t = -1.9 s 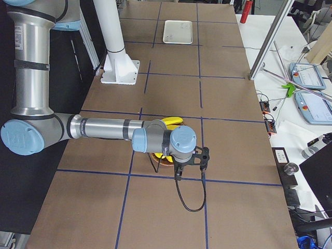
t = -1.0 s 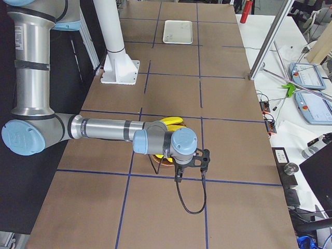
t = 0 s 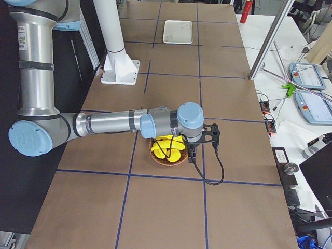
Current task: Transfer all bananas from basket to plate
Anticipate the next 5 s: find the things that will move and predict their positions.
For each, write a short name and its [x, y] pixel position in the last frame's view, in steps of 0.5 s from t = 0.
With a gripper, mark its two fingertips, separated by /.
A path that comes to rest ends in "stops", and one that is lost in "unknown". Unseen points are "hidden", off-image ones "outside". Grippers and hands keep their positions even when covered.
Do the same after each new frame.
yellow banana: hidden hidden hidden [168, 122] [168, 122] [168, 121] [171, 115] [173, 108] [175, 99] [171, 77] [168, 56]
robot's left gripper: outside outside outside outside outside outside outside outside outside [197, 11]/[199, 12] [192, 27]/[195, 25]
robot's right gripper: [192, 141]/[192, 159] [187, 121]/[189, 137] [173, 99]/[175, 112] [163, 108]/[167, 121] [160, 114]/[164, 125] [160, 116]/[164, 126] [161, 119]/[163, 123] [163, 112]/[165, 116] [173, 88]/[173, 93] [171, 64]/[171, 68] [159, 50]/[159, 55]

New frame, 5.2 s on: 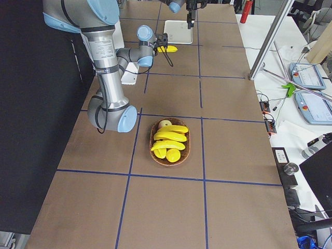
yellow banana: [167, 49] [167, 47] [167, 46] [167, 46] [170, 44] [178, 40] [183, 35] [182, 25] [181, 23] stops
robot's left gripper: [189, 30]/[192, 28] [179, 38]/[183, 36] [170, 47]/[173, 46] [167, 47]/[170, 46] [166, 49]/[167, 49] [168, 48]/[169, 48] [184, 40]/[186, 40] [185, 28]/[186, 29] [180, 24]/[181, 26] [180, 24]/[181, 27] [182, 21]/[183, 25]
robot's right gripper: [157, 47]/[157, 52] [157, 44]/[157, 49] [157, 43]/[157, 48] [158, 43]/[158, 48] [158, 42]/[159, 48] [159, 37]/[160, 50] [169, 45]/[168, 58] [176, 62]/[174, 74] [175, 76]/[174, 88] [176, 81]/[175, 94] [173, 103]/[174, 115]

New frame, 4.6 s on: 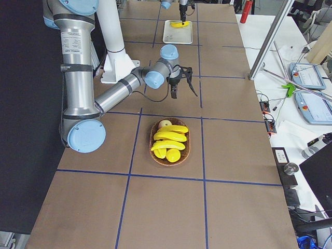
yellow banana: [168, 145] [168, 145] [168, 145] [168, 145] [168, 146] [168, 146] [168, 146] [171, 144] [177, 141] [183, 115] [189, 86]
robot's left gripper: [180, 23]/[181, 27] [182, 20]/[184, 24] [185, 19]/[187, 23] [185, 20]/[187, 23] [185, 20]/[187, 23] [185, 20]/[187, 23] [185, 20]/[187, 23] [185, 20]/[187, 22] [185, 19]/[187, 22] [185, 22]/[188, 25] [184, 30]/[187, 31]
robot's right gripper: [176, 84]/[175, 96] [171, 108]/[173, 121] [164, 129]/[168, 144] [161, 135]/[164, 150] [159, 137]/[162, 152] [159, 142]/[162, 152] [160, 144]/[162, 152] [161, 141]/[163, 146] [166, 140]/[167, 146] [176, 119]/[177, 125] [183, 83]/[182, 89]

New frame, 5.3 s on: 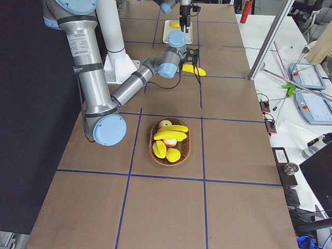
yellow banana: [192, 70] [183, 60] [176, 54] [175, 53] [174, 52] [175, 50] [177, 46] [180, 40] [182, 35] [181, 33] [181, 31]
robot's left gripper: [182, 33]/[186, 34] [182, 38]/[188, 37] [181, 46]/[187, 45] [176, 53]/[182, 52] [172, 56]/[177, 55] [174, 56]/[177, 56] [178, 54]/[181, 54] [185, 50]/[187, 50] [182, 39]/[183, 40] [179, 31]/[180, 33] [181, 29]/[182, 32]
robot's right gripper: [183, 67]/[182, 73] [172, 56]/[171, 61] [164, 50]/[164, 56] [162, 49]/[162, 54] [162, 49]/[162, 54] [162, 49]/[162, 54] [162, 43]/[161, 56] [167, 50]/[165, 63] [169, 61]/[168, 73] [170, 64]/[168, 75] [170, 64]/[169, 76]

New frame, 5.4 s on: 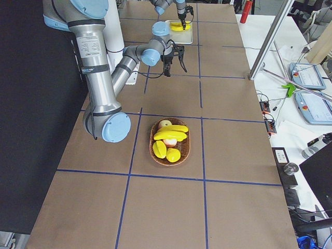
yellow banana: [170, 136] [170, 136] [170, 136] [170, 136] [170, 136] [170, 136] [170, 135] [171, 135] [173, 125] [179, 106] [185, 87]
robot's left gripper: [182, 28]/[183, 31] [183, 25]/[185, 31] [183, 29]/[186, 34] [183, 34]/[186, 38] [183, 36]/[186, 39] [183, 36]/[187, 39] [183, 37]/[186, 39] [183, 37]/[186, 39] [183, 37]/[186, 39] [183, 37]/[187, 40] [181, 42]/[185, 42]
robot's right gripper: [170, 65]/[169, 76] [168, 73]/[167, 84] [164, 99]/[165, 112] [164, 118]/[163, 132] [167, 126]/[166, 140] [167, 129]/[166, 141] [165, 129]/[165, 141] [164, 133]/[164, 139] [166, 127]/[165, 133] [170, 109]/[170, 116] [178, 87]/[178, 93]

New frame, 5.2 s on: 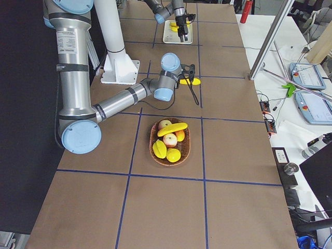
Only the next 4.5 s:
yellow banana: [187, 81] [177, 68] [171, 60] [170, 59] [170, 59] [170, 59] [173, 52] [177, 42] [179, 34] [179, 32]
robot's left gripper: [182, 44]/[186, 42] [181, 47]/[185, 44] [175, 52]/[178, 49] [173, 59]/[177, 56] [170, 64]/[172, 62] [170, 64]/[171, 63] [179, 60]/[180, 59] [187, 46]/[189, 46] [180, 37]/[182, 38] [181, 34]/[182, 36]
robot's right gripper: [179, 78]/[179, 84] [168, 60]/[168, 65] [163, 58]/[163, 63] [162, 57]/[162, 62] [162, 57]/[162, 62] [162, 55]/[163, 65] [163, 53]/[164, 66] [168, 58]/[168, 72] [173, 67]/[173, 80] [176, 70]/[176, 83]

